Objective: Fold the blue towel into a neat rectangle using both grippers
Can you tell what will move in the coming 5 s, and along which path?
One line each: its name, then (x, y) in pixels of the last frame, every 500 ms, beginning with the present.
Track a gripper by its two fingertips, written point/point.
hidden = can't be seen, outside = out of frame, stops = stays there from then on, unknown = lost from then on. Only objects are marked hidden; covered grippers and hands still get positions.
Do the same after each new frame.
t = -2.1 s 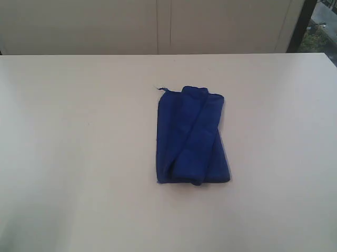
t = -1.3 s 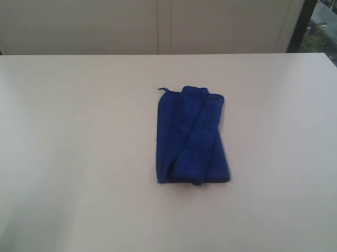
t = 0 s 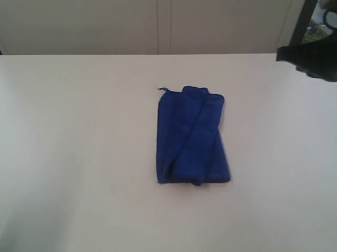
robot's right gripper: (301, 64)/(301, 64) (213, 70)/(213, 70) (196, 84)/(207, 87) (196, 90)/(208, 94) (196, 92)/(203, 95) (202, 81)/(203, 81) (223, 74)/(224, 74) (224, 86)/(225, 86) (225, 91)/(226, 91) (225, 91)/(225, 91) (225, 87)/(226, 87)

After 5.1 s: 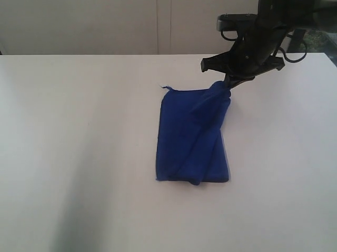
blue towel: (192, 135) (192, 135) (192, 135) (192, 135) (192, 135) (192, 135) (183, 125) (174, 118) (176, 152) (182, 192) (171, 165)
robot's left gripper: outside (72, 96)/(73, 95) (145, 83)/(146, 83) (160, 91)/(173, 90) (163, 94)/(177, 95) (171, 97)/(172, 97) (151, 92)/(152, 92) (95, 60)/(97, 60) outside outside (35, 98)/(38, 98)
robot's right gripper: (226, 85)/(227, 85) (227, 87)/(227, 87) (227, 92)/(227, 92) (226, 95)/(227, 95) (226, 94)/(227, 94) (226, 94)/(227, 94) (229, 83)/(230, 83) (258, 54)/(259, 54) outside outside (295, 78)/(296, 77)

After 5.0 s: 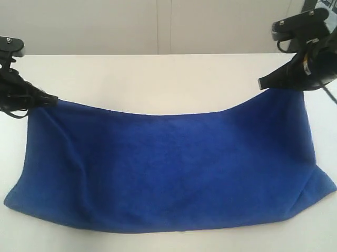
blue towel: (171, 165) (171, 155) (170, 154) stops
robot's left gripper: (35, 98)/(38, 98) (38, 97)/(41, 97) (40, 102)/(42, 102) (27, 97)/(53, 97) (16, 98)/(28, 98) (34, 137)/(36, 137) (34, 142)/(36, 142) (31, 146)/(33, 147) (31, 145)/(33, 145) (43, 142)/(45, 142) (53, 153)/(55, 153)
robot's right gripper: (295, 78)/(296, 77) (295, 78)/(295, 78) (284, 89)/(285, 89) (289, 86)/(309, 84) (303, 75)/(304, 75) (275, 105)/(275, 105) (275, 113)/(275, 113) (276, 113)/(276, 113) (294, 105)/(294, 105) (310, 172)/(310, 172) (313, 194)/(313, 194)

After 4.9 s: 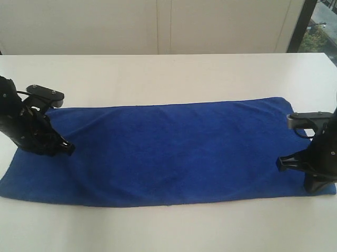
robot's left gripper: (53, 153)/(55, 154) (54, 152)/(56, 153) (37, 142)/(39, 142) outside outside/(15, 189) (8, 185)/(11, 184) (43, 144)/(46, 142) (37, 152)/(58, 141) (42, 160)/(63, 149) (44, 157)/(60, 148) (51, 153)/(53, 152)
robot's right gripper: (310, 192)/(310, 192) (325, 197)/(325, 197) (317, 166)/(318, 166) (303, 161)/(303, 161) (303, 161)/(303, 161) (302, 159)/(302, 159) (302, 158)/(302, 158) (302, 155)/(302, 155) stops

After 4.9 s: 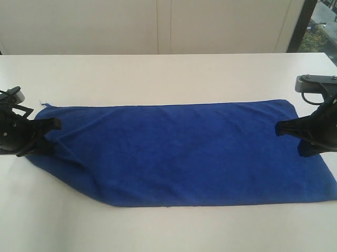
robot's left gripper: (51, 153)/(53, 152) (48, 146)/(60, 140) (51, 155)/(62, 150) (56, 150)/(57, 149) (48, 126)/(50, 126) (38, 136)/(55, 130) (47, 150)/(66, 138) (52, 147)/(59, 142) (49, 144)/(52, 143) (16, 178)/(18, 178) (3, 183)/(6, 183)

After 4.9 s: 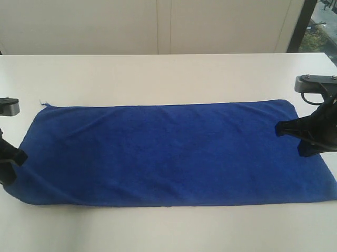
blue towel: (170, 154) (168, 155) (168, 155) (168, 155) (168, 155) (168, 155) (168, 155) (168, 155) (180, 154) (191, 155) (194, 157)
robot's left gripper: (8, 182)/(10, 182) (3, 183)/(5, 183) outside/(18, 183) (18, 168)/(22, 168) (20, 166)/(22, 165) stops
robot's right gripper: (301, 153)/(301, 153) (301, 153)/(301, 153) (301, 153)/(301, 153) (300, 132)/(300, 132) (294, 139)/(294, 139) (309, 141)/(309, 141) (314, 130)/(314, 130) (298, 147)/(298, 147) (315, 146)/(315, 146) (326, 152)/(326, 152) (333, 156)/(333, 156)

